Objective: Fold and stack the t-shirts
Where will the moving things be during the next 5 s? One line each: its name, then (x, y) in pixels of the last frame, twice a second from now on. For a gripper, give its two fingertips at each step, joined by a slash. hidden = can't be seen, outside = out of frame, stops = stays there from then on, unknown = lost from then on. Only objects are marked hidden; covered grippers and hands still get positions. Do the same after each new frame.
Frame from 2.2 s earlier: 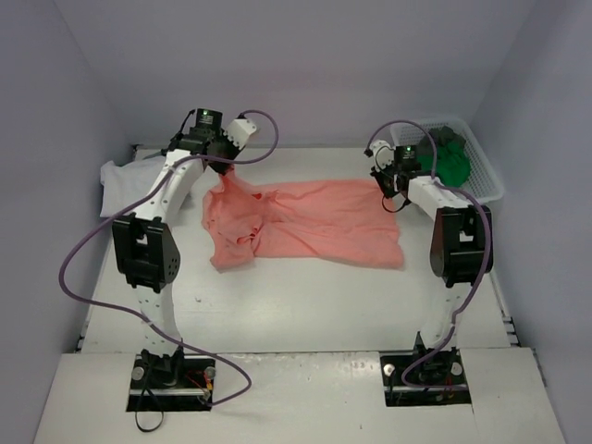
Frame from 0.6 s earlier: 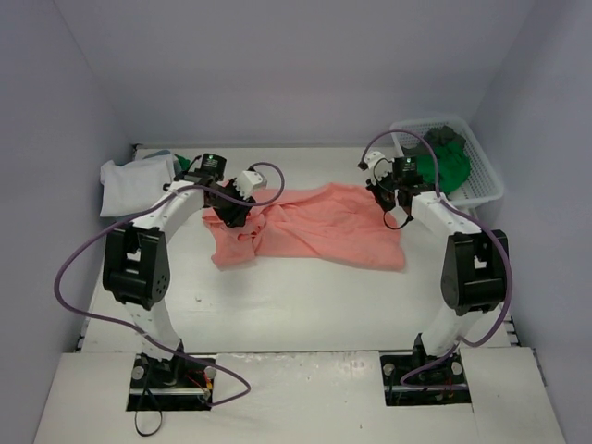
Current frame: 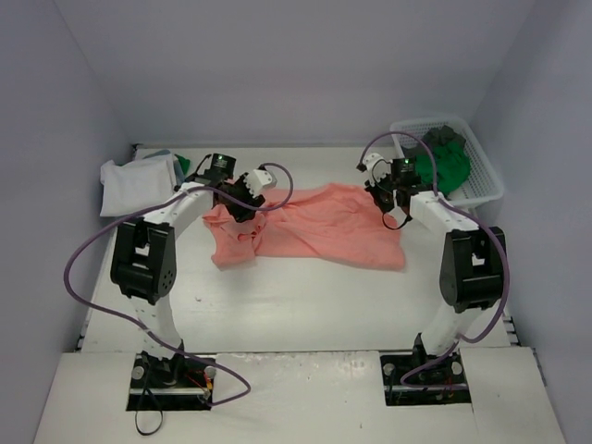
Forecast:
pink t-shirt: (302, 225) (302, 225) (302, 225) (302, 225) (303, 225) (304, 229) (304, 233) (303, 240) (302, 246) stops
robot's left gripper: (249, 209)/(254, 218) (252, 216)/(255, 220) (253, 209)/(255, 212) (253, 205)/(253, 205) (250, 188)/(250, 188) (248, 209)/(248, 209) (248, 230)/(248, 230) (249, 258)/(249, 258) (242, 277)/(242, 277) stops
robot's right gripper: (376, 204)/(376, 204) (374, 205)/(374, 205) (373, 207)/(373, 207) (373, 207)/(373, 207) (376, 203)/(376, 203) (381, 197)/(381, 197) (378, 213)/(378, 213) (366, 244)/(366, 244) (367, 257)/(372, 246) (365, 244)/(375, 227) (368, 200)/(368, 200)

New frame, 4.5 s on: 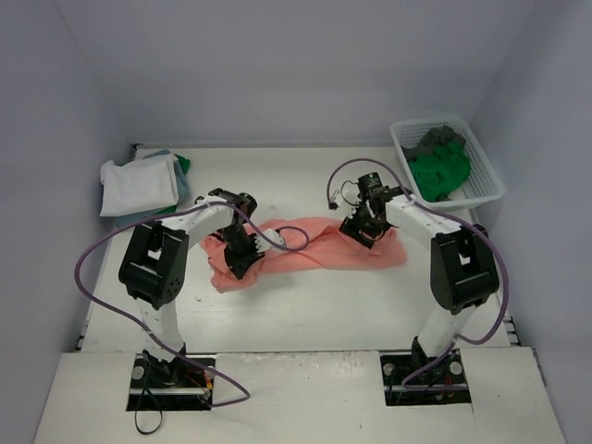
robot's left gripper: (241, 280)/(241, 280) (242, 276)/(242, 276) (244, 270)/(244, 270) (242, 267)/(242, 267) (240, 265)/(240, 265) (240, 264)/(240, 264) (239, 264)/(239, 264) (240, 259)/(240, 259) (245, 238)/(245, 238) (259, 195)/(259, 195) (263, 193)/(263, 193)
robot's right gripper: (365, 244)/(375, 227) (368, 201)/(368, 200) (342, 220)/(342, 220) (322, 238)/(322, 238) (321, 238)/(321, 238) (334, 207)/(334, 207) (334, 229)/(334, 229) (338, 239)/(338, 239) (336, 257)/(336, 257) (328, 268)/(328, 268) (310, 274)/(311, 270)

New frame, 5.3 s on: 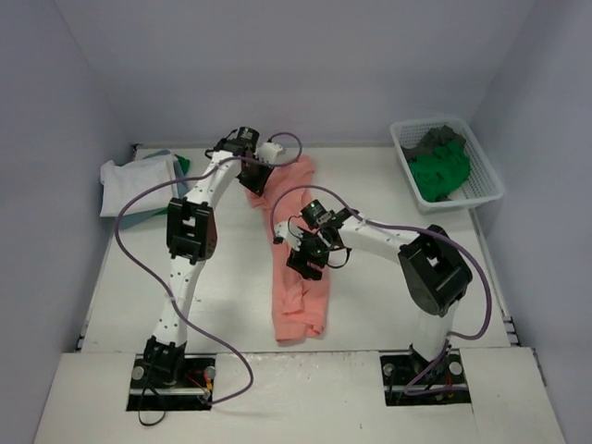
pink t-shirt: (294, 246) (294, 246) (294, 246) (294, 246) (294, 246) (294, 246) (294, 246) (296, 242) (296, 238) (294, 232) (293, 222)
robot's left gripper: (261, 194)/(262, 194) (246, 156)/(258, 167) (228, 197)/(241, 210) (222, 198)/(236, 210) (221, 197)/(234, 209) (222, 197)/(235, 209) (224, 198)/(237, 210) (224, 197)/(237, 209) (221, 195)/(235, 207) stops
robot's right gripper: (307, 279)/(311, 261) (305, 269)/(313, 240) (324, 333)/(317, 299) (319, 342)/(309, 308) (309, 348)/(299, 315) (288, 337)/(281, 304) (281, 325)/(278, 301) (287, 311)/(287, 311) (295, 305)/(295, 305) (297, 275)/(297, 275) (291, 243)/(291, 243)

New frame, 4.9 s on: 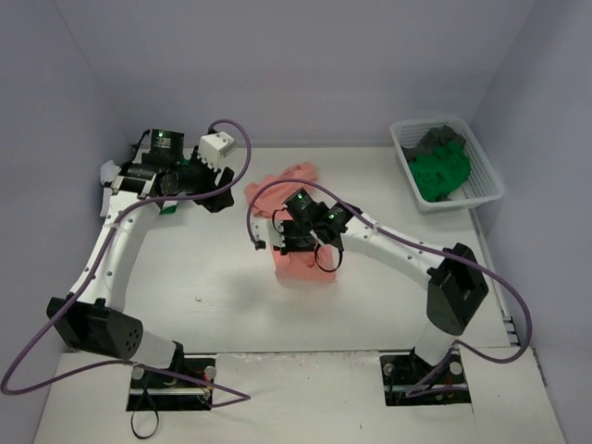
pink t-shirt: (293, 223) (293, 220) (293, 219) (292, 218) (292, 218) (292, 218) (292, 218) (292, 217) (292, 210) stops
robot's left gripper: (220, 192)/(233, 202) (221, 193)/(234, 203) (221, 194)/(234, 204) (223, 194)/(236, 204) (225, 195)/(237, 204) (232, 197)/(243, 207) stops
robot's right gripper: (292, 245)/(292, 244) (283, 225)/(283, 225) (280, 237)/(279, 219) (286, 229)/(290, 208) (294, 236)/(294, 236) (304, 268)/(304, 268) (303, 266)/(303, 266) (302, 250)/(302, 250) (303, 241)/(303, 241) (304, 222)/(304, 222) (302, 206)/(302, 206)

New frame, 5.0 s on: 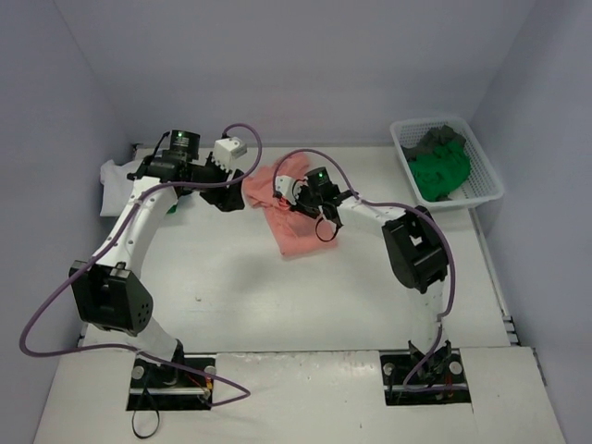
pink t-shirt: (291, 206) (291, 206) (291, 206) (291, 206) (291, 206) (291, 206) (291, 209) (290, 242) (284, 262) (276, 254) (265, 240)
robot's left gripper: (232, 198)/(244, 207) (233, 199)/(245, 208) (233, 199)/(245, 208) (232, 198)/(244, 207) (230, 202)/(242, 211) (230, 201)/(242, 210) (229, 200)/(241, 210) (228, 201)/(240, 210) (227, 200)/(240, 210) (208, 189)/(223, 197) (198, 184)/(213, 191)
robot's right gripper: (302, 207)/(302, 207) (303, 197)/(304, 195) (310, 166)/(322, 152) (315, 261)/(321, 235) (313, 264)/(318, 237) (305, 254)/(308, 229) (307, 248)/(307, 247) (304, 264)/(304, 263) (301, 290)/(301, 289) (288, 272)/(288, 271) (273, 252)/(273, 251)

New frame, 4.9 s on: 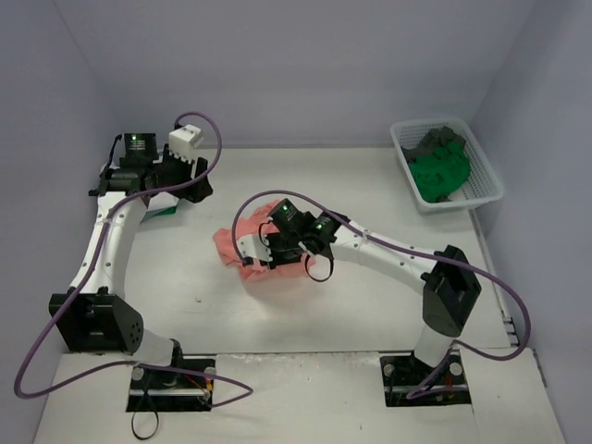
pink t-shirt: (265, 242) (262, 234) (260, 228) (266, 233) (274, 243) (279, 253) (274, 248) (272, 242) (270, 241) stops
robot's left gripper: (197, 184)/(212, 191) (216, 203)/(218, 203) (237, 219)/(237, 219) (255, 229)/(255, 229) (283, 243)/(283, 243) (282, 246)/(283, 246) (274, 241)/(276, 242) (276, 242)/(278, 243) (273, 241)/(275, 242) (232, 189)/(235, 190) (233, 209)/(235, 211)
robot's right gripper: (276, 257)/(276, 256) (272, 240)/(271, 239) (271, 240)/(271, 239) (271, 240)/(271, 240) (271, 241)/(271, 240) (275, 245)/(275, 244) (280, 238)/(280, 237) (276, 228)/(276, 227) (274, 231)/(274, 230) (271, 234)/(271, 229) (269, 230)/(274, 214)

